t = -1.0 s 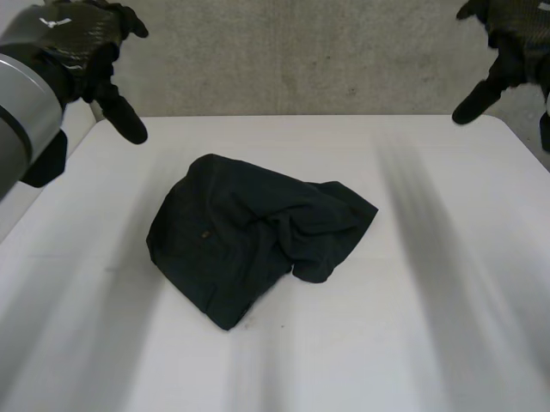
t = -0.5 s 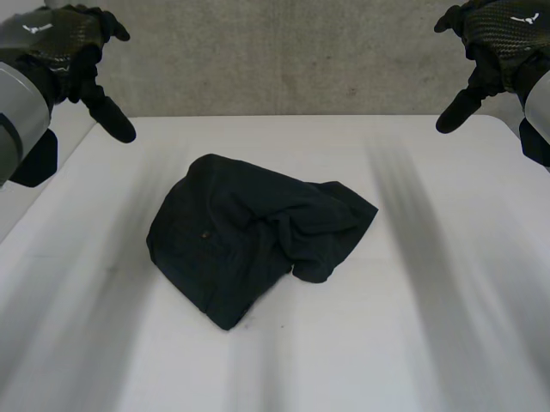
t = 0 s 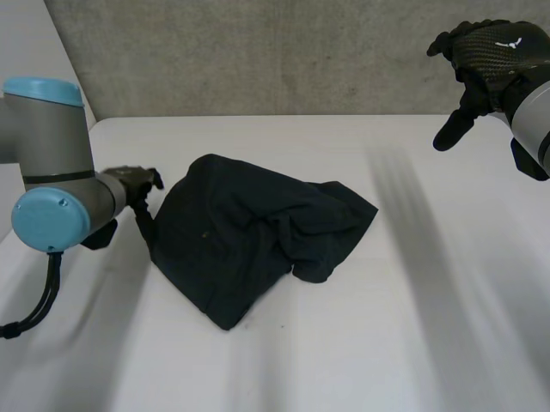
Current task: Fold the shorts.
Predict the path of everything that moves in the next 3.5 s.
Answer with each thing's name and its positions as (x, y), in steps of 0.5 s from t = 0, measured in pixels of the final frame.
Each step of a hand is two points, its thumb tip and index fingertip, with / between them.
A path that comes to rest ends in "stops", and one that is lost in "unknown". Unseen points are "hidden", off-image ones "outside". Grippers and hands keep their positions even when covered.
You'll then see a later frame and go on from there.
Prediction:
dark shorts: (250, 233) (223, 197) (250, 228) (267, 247) (266, 246) (333, 234) stops
left gloved robot hand: (152, 241)/(161, 186) (100, 154)/(99, 137) (221, 167)/(233, 136) (257, 194)/(274, 158) (168, 243)/(176, 214) (149, 254)/(166, 173) (173, 234)/(192, 159) (191, 245)/(211, 177)
right gloved robot hand: (438, 147)/(430, 53) (435, 155)/(425, 65) (430, 161)/(415, 71) (411, 195)/(396, 122) (370, 274)/(363, 242) (436, 159)/(428, 130) (403, 251)/(388, 223) (380, 299)/(368, 267)

